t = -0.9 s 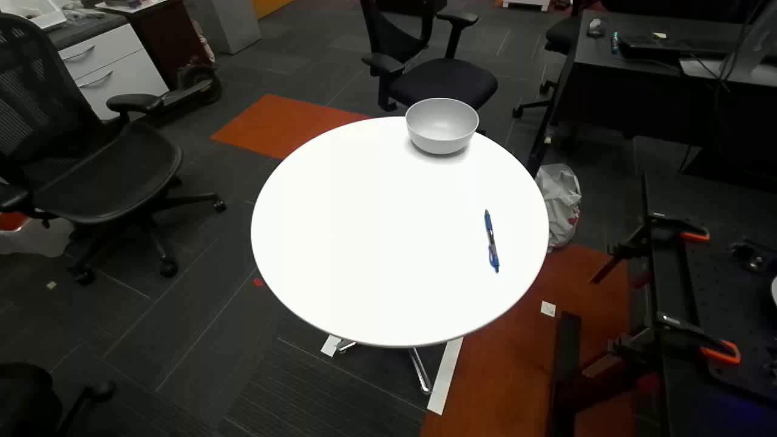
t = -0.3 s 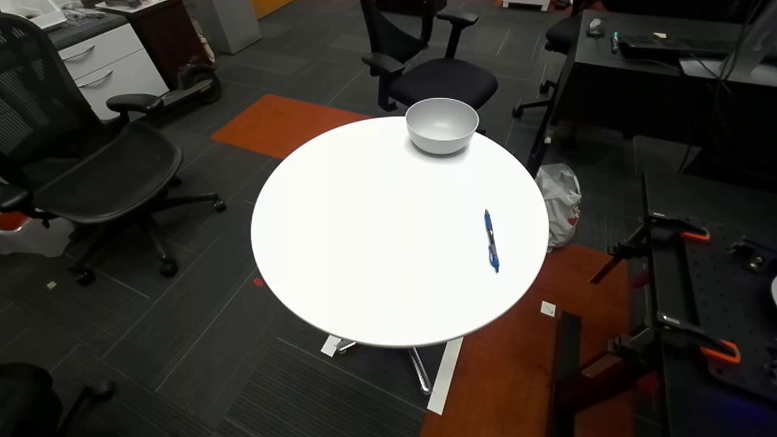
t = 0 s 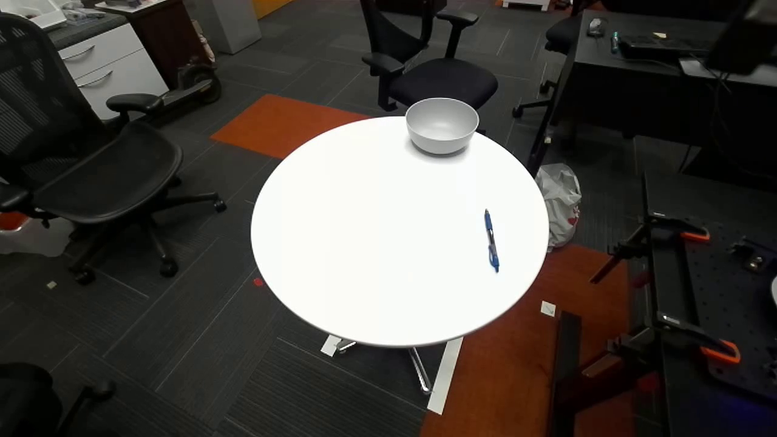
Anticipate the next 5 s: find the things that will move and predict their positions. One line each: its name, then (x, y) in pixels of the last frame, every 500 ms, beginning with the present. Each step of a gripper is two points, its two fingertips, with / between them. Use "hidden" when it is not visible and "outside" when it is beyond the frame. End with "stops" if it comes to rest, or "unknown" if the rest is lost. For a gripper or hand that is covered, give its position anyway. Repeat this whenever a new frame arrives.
blue pen: (492, 240) (492, 240) (492, 240) (492, 240) (492, 240) (492, 240) (492, 240) (492, 240) (486, 242) (477, 207) (461, 129)
gripper: (721, 9)/(724, 62) (578, 112)/(543, 143) (535, 169)/(494, 189) (524, 196)/(480, 210) (512, 212)/(467, 224) (514, 223)/(469, 233) (515, 225)/(470, 234) (506, 230)/(472, 237) (486, 232)/(478, 234) (477, 203)/(471, 205) (458, 115)/(452, 116)

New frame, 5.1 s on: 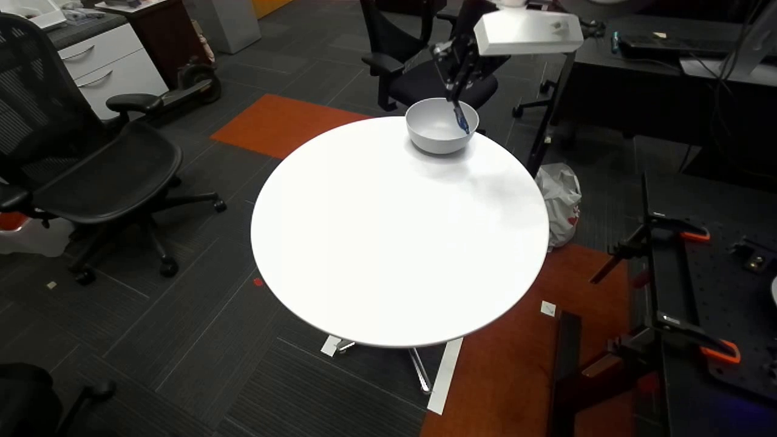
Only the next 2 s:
blue pen: (456, 107) (446, 89) (441, 104) (443, 128) (440, 133)
gripper: (454, 95)/(448, 96) (448, 73)/(442, 73) (440, 96)/(435, 97) (441, 99)/(430, 101) (447, 93)/(416, 97)

